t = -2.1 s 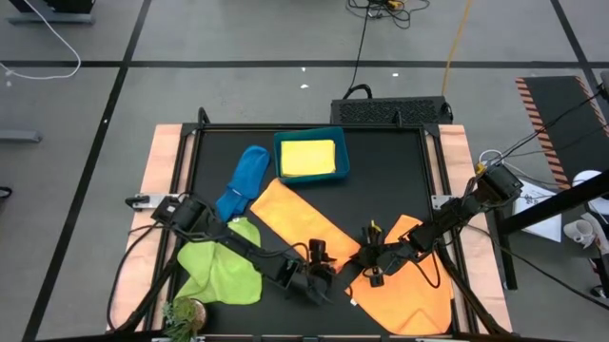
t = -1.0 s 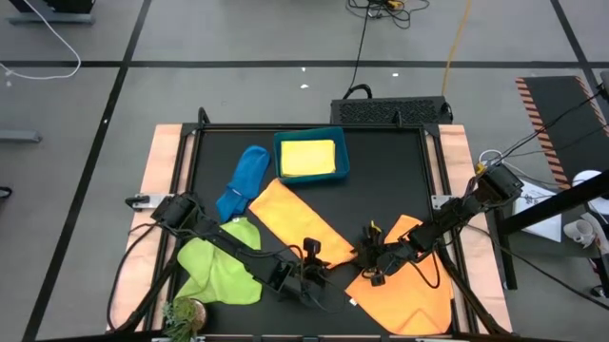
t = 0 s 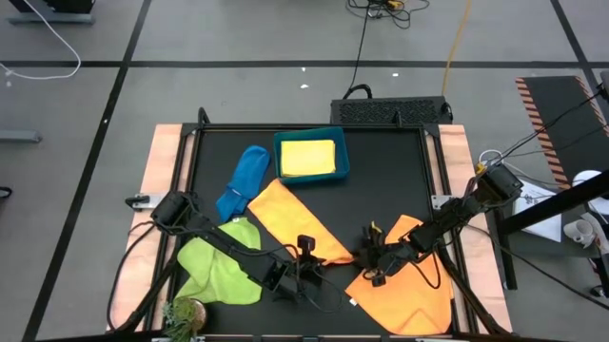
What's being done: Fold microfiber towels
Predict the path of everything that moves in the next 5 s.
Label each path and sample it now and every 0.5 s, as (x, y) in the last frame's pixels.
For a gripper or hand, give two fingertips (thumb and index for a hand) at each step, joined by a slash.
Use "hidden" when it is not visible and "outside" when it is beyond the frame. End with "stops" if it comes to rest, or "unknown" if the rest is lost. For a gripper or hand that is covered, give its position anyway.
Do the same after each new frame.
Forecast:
folded orange microfiber towel: (299, 225) (298, 225) (307, 230) (316, 235) (324, 239) (318, 233) (312, 226) (327, 177) (313, 219) (303, 257) (299, 270)
left gripper: (325, 259)/(324, 262) (325, 259)/(324, 261) (320, 247)/(318, 250) (314, 235)/(313, 238) (308, 223)/(307, 226) (302, 209)/(301, 212) (296, 195)/(295, 198) (304, 156)/(304, 159) (291, 220)/(290, 223) (284, 263)/(283, 266) (284, 261)/(283, 264)
right gripper: (350, 252)/(350, 263) (348, 252)/(348, 262) (353, 245)/(353, 253) (357, 239)/(357, 244) (362, 233)/(362, 236) (358, 219)/(358, 221) (354, 204)/(354, 207) (362, 158)/(362, 161) (347, 219)/(347, 222) (336, 264)/(336, 267) (329, 264)/(330, 267)

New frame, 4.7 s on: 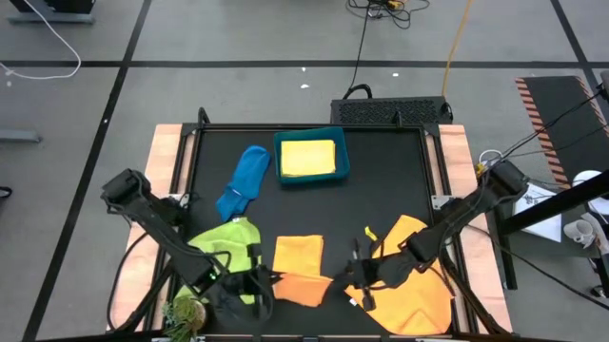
left gripper: (284, 275)/(283, 277) (284, 253)/(283, 256) (292, 241)/(291, 244) (282, 247)/(281, 250) (272, 254)/(271, 257) (271, 243)/(270, 246) (270, 236)/(267, 246) (277, 236)/(270, 256) (288, 251)/(275, 265) (280, 276)/(268, 286) (276, 280)/(266, 289)
right gripper: (333, 277)/(333, 280) (326, 256)/(327, 258) (328, 240)/(328, 243) (321, 247)/(322, 250) (320, 248)/(321, 251) (316, 240)/(317, 244) (316, 226)/(317, 235) (316, 229)/(318, 239) (315, 240)/(318, 250) (321, 264)/(324, 274) (324, 273)/(329, 283)

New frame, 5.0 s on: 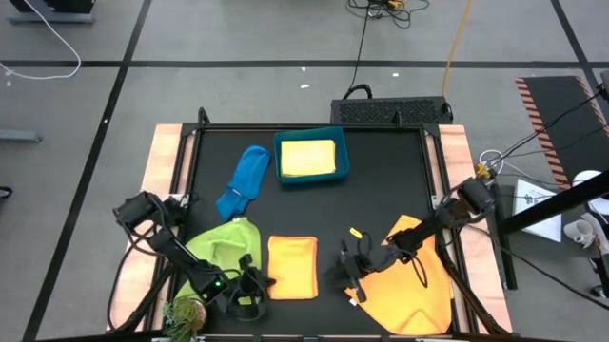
folded orange microfiber towel: (292, 267) (292, 268) (292, 268) (292, 268) (297, 248) (299, 237) (300, 235) (300, 236) (300, 240) stops
left gripper: (276, 280)/(266, 289) (277, 290)/(269, 297) (281, 294)/(273, 299) (283, 287)/(272, 295) (279, 273)/(279, 285) (276, 263)/(284, 274) (279, 255)/(285, 265) (285, 256)/(289, 267) (285, 268)/(289, 277) (278, 261)/(285, 274) (282, 257)/(290, 271)
right gripper: (324, 273)/(329, 283) (312, 284)/(319, 295) (307, 293)/(314, 303) (309, 298)/(314, 306) (316, 270)/(317, 280) (324, 256)/(324, 267) (320, 251)/(319, 262) (309, 238)/(309, 250) (310, 229)/(310, 243) stops

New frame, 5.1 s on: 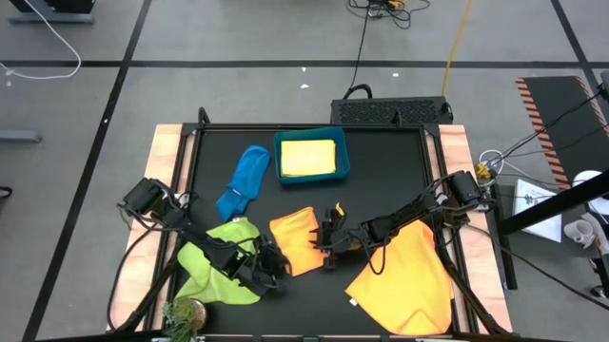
folded orange microfiber towel: (300, 241) (301, 241) (303, 242) (302, 241) (302, 245) (303, 248) (304, 250) (307, 249) (324, 247) (331, 246) (332, 245)
left gripper: (284, 256)/(291, 271) (285, 257)/(291, 272) (289, 257)/(296, 270) (294, 257)/(296, 261) (292, 251)/(293, 255) (290, 245)/(290, 249) (289, 241)/(288, 245) (288, 241)/(288, 248) (280, 249)/(290, 260) (285, 245)/(295, 259) (299, 235)/(302, 248)
right gripper: (309, 231)/(310, 242) (308, 225)/(307, 236) (308, 219)/(307, 228) (310, 220)/(308, 229) (309, 238)/(309, 247) (309, 255)/(310, 265) (308, 266)/(309, 276) (310, 267)/(311, 278) (329, 264)/(327, 279) (342, 267)/(337, 281) (351, 273)/(343, 283)

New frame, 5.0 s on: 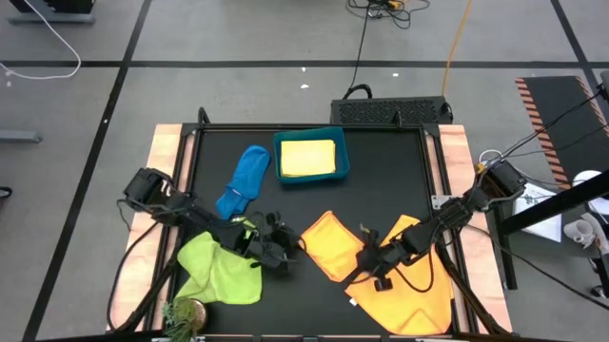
folded orange microfiber towel: (332, 245) (325, 235) (322, 227) (322, 227) (322, 227) (322, 227) (321, 227) (320, 228) (320, 228) (319, 229) (315, 229)
right gripper: (351, 273)/(343, 283) (342, 255)/(344, 257) (341, 247)/(344, 250) (350, 253)/(351, 264) (337, 252)/(341, 267) (335, 249)/(339, 261) (335, 246)/(338, 256) (336, 243)/(338, 250) (335, 241)/(337, 246) (334, 239)/(336, 243) (334, 230)/(336, 234)

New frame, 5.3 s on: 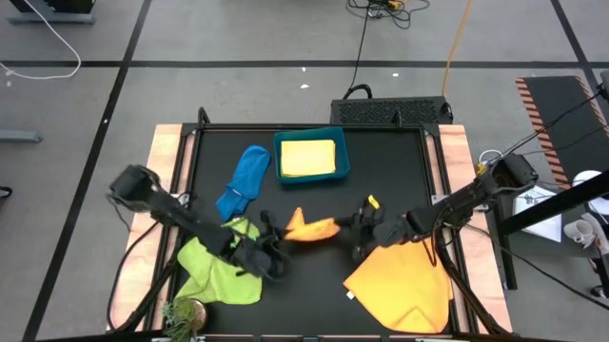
folded orange microfiber towel: (310, 228) (310, 165) (308, 155) stops
left gripper: (290, 231)/(288, 235) (287, 169)/(286, 172) (294, 147)/(293, 150) (290, 134)/(289, 137) (289, 128)/(287, 131) (289, 127)/(287, 129) (289, 128)/(287, 131) (290, 130)/(288, 133) (290, 130)/(288, 132) (290, 127)/(288, 130) (290, 124)/(288, 127)
right gripper: (335, 221)/(336, 224) (338, 169)/(339, 172) (336, 143)/(337, 146) (338, 134)/(338, 138) (351, 125)/(351, 134) (352, 126)/(349, 136) (344, 132)/(338, 143) (336, 139)/(327, 150) (334, 138)/(326, 148) (335, 133)/(330, 140) (336, 128)/(335, 133)
hand on the right: outside outside outside outside (388, 337)/(400, 332) (382, 338)/(392, 333) (372, 339)/(380, 334) (362, 340)/(368, 334) (360, 339)/(367, 332) (364, 336)/(373, 328) (368, 333)/(378, 325)

